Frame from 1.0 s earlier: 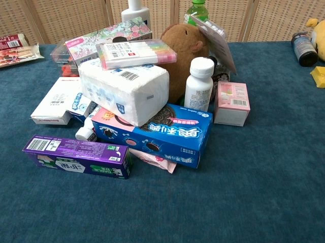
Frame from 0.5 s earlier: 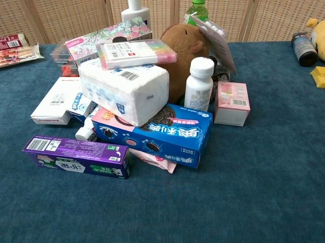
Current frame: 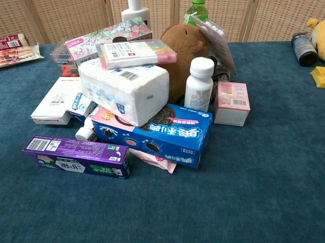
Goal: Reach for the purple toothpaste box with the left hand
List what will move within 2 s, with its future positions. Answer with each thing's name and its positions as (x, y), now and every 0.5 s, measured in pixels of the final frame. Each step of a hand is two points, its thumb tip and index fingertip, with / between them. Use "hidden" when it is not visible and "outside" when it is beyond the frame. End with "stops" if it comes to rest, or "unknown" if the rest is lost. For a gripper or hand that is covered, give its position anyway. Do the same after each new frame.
purple toothpaste box: (78, 156) (78, 156) (75, 158) (64, 159) (45, 116)
left robot hand: outside (0, 170)/(47, 123) (27, 179)/(64, 137) (35, 177)/(57, 145) (13, 135)/(25, 102)

